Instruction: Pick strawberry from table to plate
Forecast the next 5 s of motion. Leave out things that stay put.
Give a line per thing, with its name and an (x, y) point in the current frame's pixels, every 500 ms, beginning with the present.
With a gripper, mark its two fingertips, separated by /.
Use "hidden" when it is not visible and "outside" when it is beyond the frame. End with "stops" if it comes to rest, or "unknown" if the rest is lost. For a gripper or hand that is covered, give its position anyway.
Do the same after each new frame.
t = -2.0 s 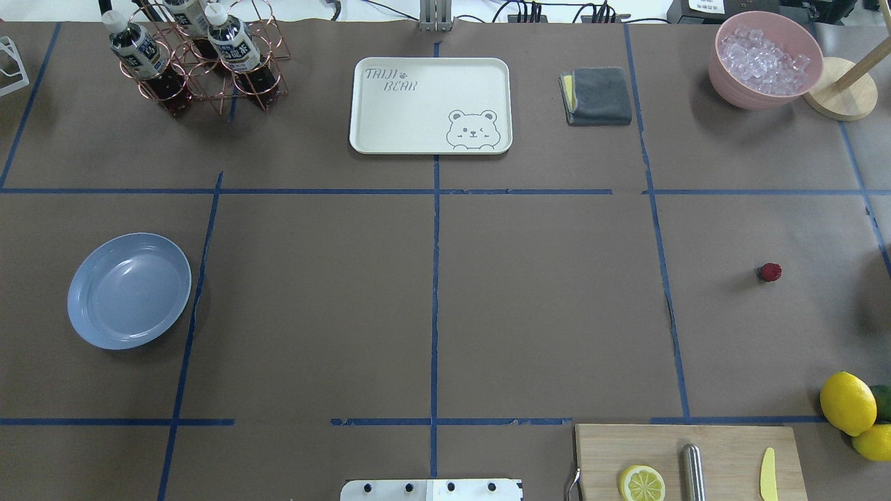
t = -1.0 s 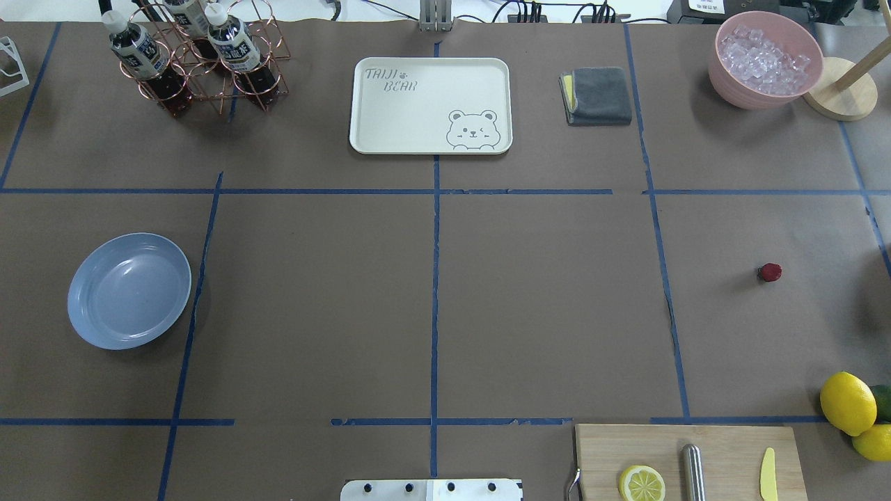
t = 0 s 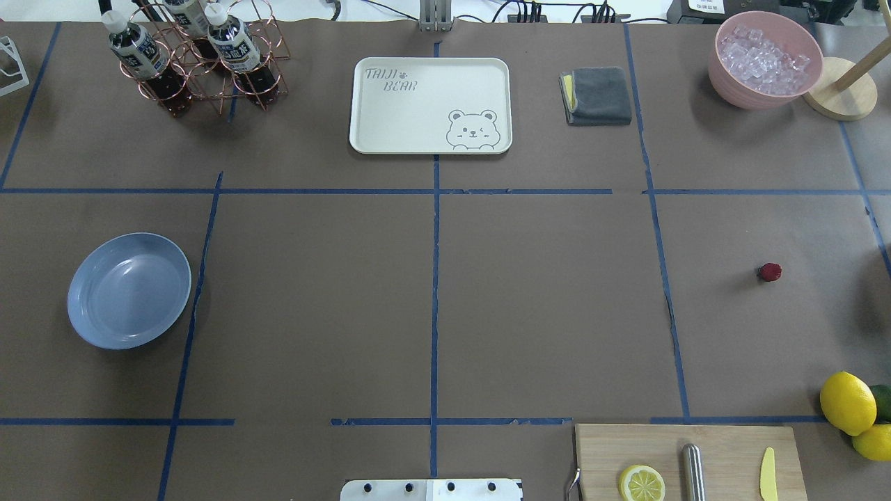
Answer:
blue plate: (129, 291) (129, 291) (138, 287) (167, 274) (196, 260) (322, 260) (413, 279) (434, 284) stops
robot's left gripper: outside (33, 273)/(72, 281) (59, 282)/(96, 288) (81, 289)/(96, 292) (138, 261)/(141, 261) (275, 266)/(278, 265) (369, 289)/(371, 289) (379, 293)/(382, 292) (376, 293)/(385, 291) (351, 268)/(392, 256) (346, 264)/(389, 252)
robot's right gripper: outside outside outside outside outside outside outside outside (878, 201)/outside (802, 231)/(848, 230) (756, 259)/(803, 259)

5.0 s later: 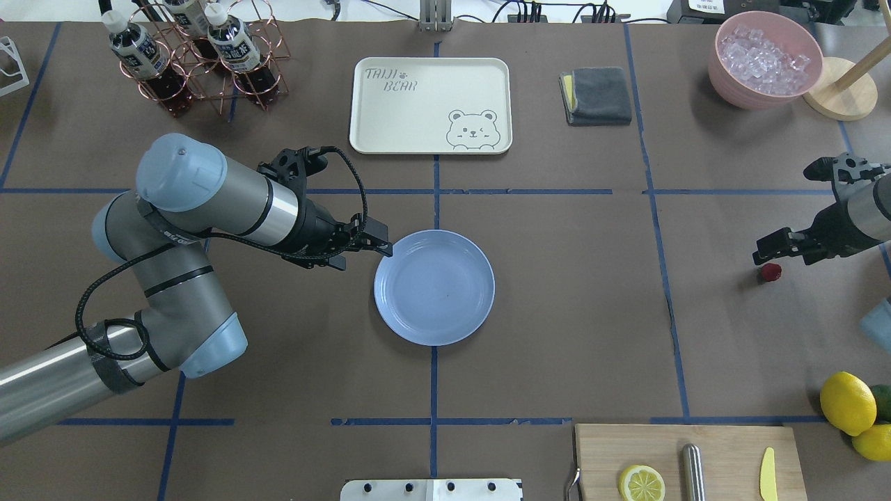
red strawberry: (770, 273) (770, 273) (766, 269) (675, 266) (550, 265) (452, 277) (425, 291) hidden hidden hidden (440, 288)
robot's left gripper: (346, 264)/(389, 252) (345, 264)/(389, 251) (345, 264)/(388, 251) (340, 250)/(384, 236) (267, 213)/(310, 202) (139, 201)/(183, 199) (102, 201)/(147, 200) (101, 202)/(146, 201) stops
robot's right gripper: (756, 259)/(803, 259) (752, 270)/(795, 270) (758, 272)/(774, 271) (709, 248)/(725, 249) (552, 252)/(569, 257) (430, 276)/(448, 282) (417, 290)/(434, 296) (422, 287)/(439, 293) (428, 286)/(445, 292) (427, 285)/(451, 293) (424, 264)/(476, 283)

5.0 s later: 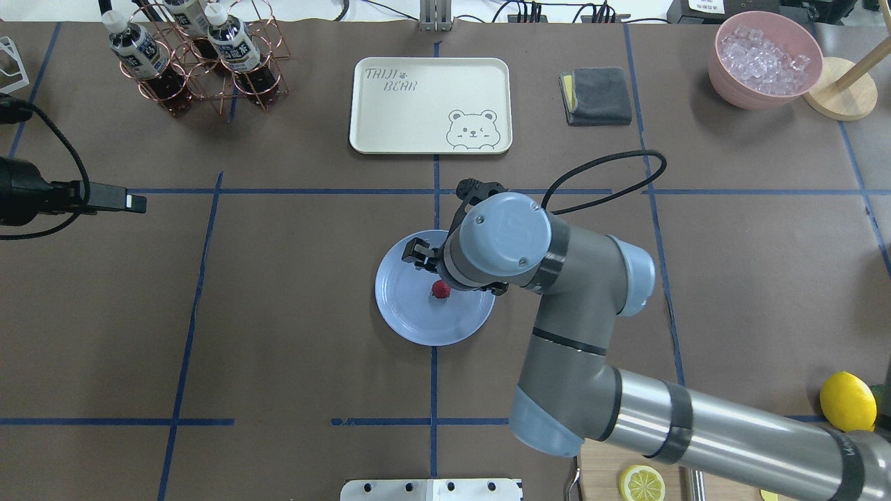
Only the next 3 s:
robot's left gripper: (97, 207)/(143, 206) (39, 223)/(86, 236) outside outside outside outside outside
robot's right gripper: (424, 264)/(476, 283) (564, 228)/(621, 243) (798, 191)/(855, 193) outside outside stops

